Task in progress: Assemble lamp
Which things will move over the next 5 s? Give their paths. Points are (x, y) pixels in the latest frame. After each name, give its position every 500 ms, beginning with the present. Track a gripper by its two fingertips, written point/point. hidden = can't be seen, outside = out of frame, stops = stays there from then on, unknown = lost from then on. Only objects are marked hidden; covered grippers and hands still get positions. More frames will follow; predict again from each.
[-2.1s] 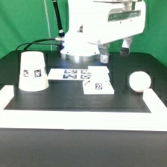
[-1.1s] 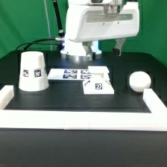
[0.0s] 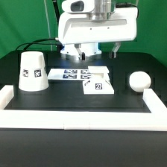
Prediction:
white lamp base: (98, 82) (98, 82) (98, 82) (98, 82) (99, 82) (100, 82) (104, 88) (110, 94) (118, 98) (127, 102) (136, 105)
gripper: (85, 59)/(110, 57) (84, 60)/(110, 58) (85, 67)/(110, 65) (86, 71)/(111, 69) (89, 73)/(109, 71) (91, 73)/(109, 71) (93, 78)/(112, 76) (102, 85)/(124, 83) (106, 87)/(128, 84) (125, 95)/(148, 92) (126, 97)/(151, 94)

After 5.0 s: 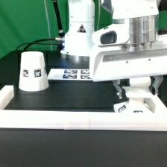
gripper: (126, 97)/(151, 94) (123, 97)/(154, 94) (123, 85)/(154, 82) (127, 67)/(156, 64) (127, 72)/(156, 70) (132, 75)/(160, 73) (130, 73)/(157, 72) (127, 73)/(154, 72) (129, 73)/(155, 73) (130, 76)/(155, 76) (128, 79)/(153, 78)

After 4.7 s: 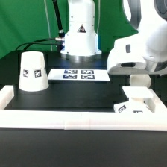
white lamp bulb: (140, 82) (140, 82) (140, 82) (140, 82) (139, 81) (138, 77) (137, 62) (137, 59) (140, 51) (141, 42) (138, 46)
gripper: (130, 77)/(156, 76) (128, 81)/(153, 80) (128, 83)/(153, 83) (126, 84)/(150, 84) (125, 84)/(149, 84) (127, 84)/(146, 84) (124, 68)/(146, 66) (128, 64)/(152, 62) (125, 57)/(149, 54) (130, 46)/(157, 43) (125, 54)/(151, 50)

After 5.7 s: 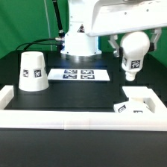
white lamp base: (136, 105) (136, 105) (136, 105) (136, 105) (136, 105) (136, 105) (136, 105) (136, 105) (136, 105) (135, 104) (133, 104)
white lamp bulb: (134, 53) (135, 52) (136, 53) (136, 57) (137, 60) (138, 61) (138, 61) (139, 62) (140, 63) (141, 65) (137, 69)
gripper: (122, 55)/(147, 51) (124, 52)/(151, 48) (124, 54)/(151, 51) (124, 57)/(151, 54) (125, 59)/(152, 56) (127, 60)/(153, 58) (130, 61)/(156, 58) (128, 61)/(154, 58) (131, 62)/(157, 59) (130, 64)/(156, 61) (130, 65)/(155, 64)

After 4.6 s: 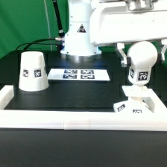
white lamp bulb: (141, 66) (136, 70) (136, 70) (135, 70) (134, 69) (135, 69) (137, 69) (138, 69) stops
gripper: (131, 65)/(157, 62) (127, 67)/(153, 66) (124, 67)/(153, 66) (120, 62)/(151, 61) (117, 55)/(149, 53) (120, 63)/(151, 60) (129, 65)/(159, 60) (126, 68)/(156, 63) (127, 67)/(152, 62) (127, 66)/(154, 63) (127, 66)/(155, 64)

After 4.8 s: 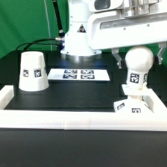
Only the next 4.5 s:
gripper: (126, 66)/(154, 63) (127, 66)/(154, 64) (129, 65)/(150, 66) (138, 64)/(148, 67) (140, 63)/(149, 67) (132, 65)/(153, 67) (128, 67)/(157, 65) (128, 66)/(161, 63) (128, 67)/(158, 62) (132, 68)/(156, 62)

